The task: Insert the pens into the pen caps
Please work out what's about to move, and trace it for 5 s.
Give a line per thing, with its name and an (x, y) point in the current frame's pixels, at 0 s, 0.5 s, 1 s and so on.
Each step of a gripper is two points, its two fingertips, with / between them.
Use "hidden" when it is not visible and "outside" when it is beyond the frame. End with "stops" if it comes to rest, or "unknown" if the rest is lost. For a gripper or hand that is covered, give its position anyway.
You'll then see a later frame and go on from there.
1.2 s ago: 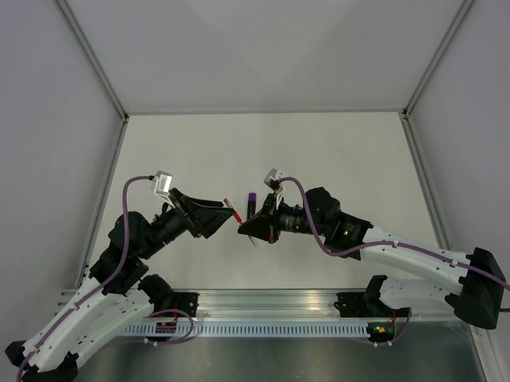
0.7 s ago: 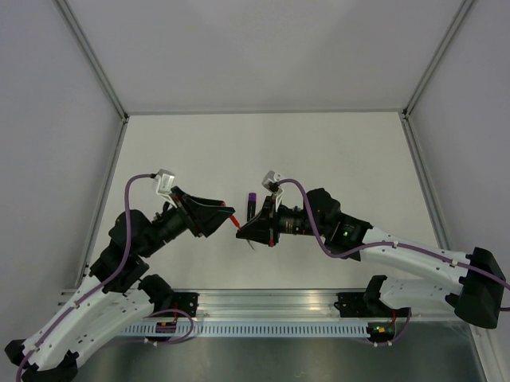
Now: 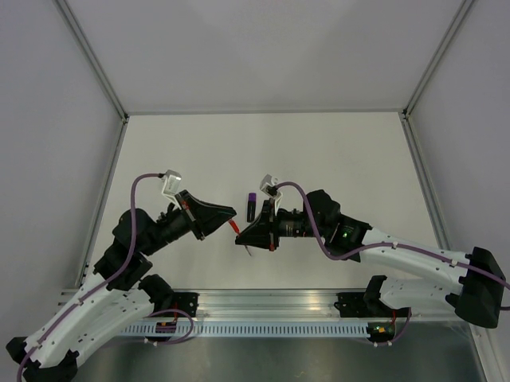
red pen with cap: (237, 232) (237, 231) (234, 225) (238, 219) (237, 216) (237, 216) (250, 203) (272, 208) (287, 212) stops
robot's left gripper: (235, 209)/(235, 209) (236, 215)/(236, 215) (231, 204)/(231, 204) (234, 198)/(234, 198) (232, 196)/(232, 196) (229, 197)/(230, 197) (222, 200)/(233, 203) (214, 200)/(237, 200) (210, 208)/(234, 207) stops
robot's right gripper: (236, 239)/(236, 239) (238, 241)/(238, 241) (235, 228)/(235, 228) (238, 222)/(238, 222) (238, 217)/(238, 217) (237, 218)/(237, 218) (242, 204)/(242, 204) (279, 214)/(279, 214) (289, 214)/(289, 214) (283, 212)/(288, 212) (284, 193)/(291, 193)

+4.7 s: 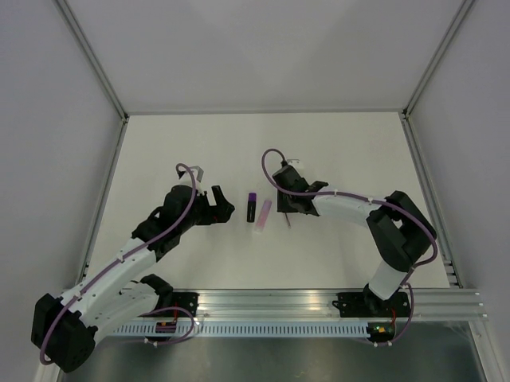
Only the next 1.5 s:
robot's right gripper: (280, 206)/(286, 206) (283, 197)/(305, 195) (298, 195)/(322, 193) (296, 197)/(319, 194)

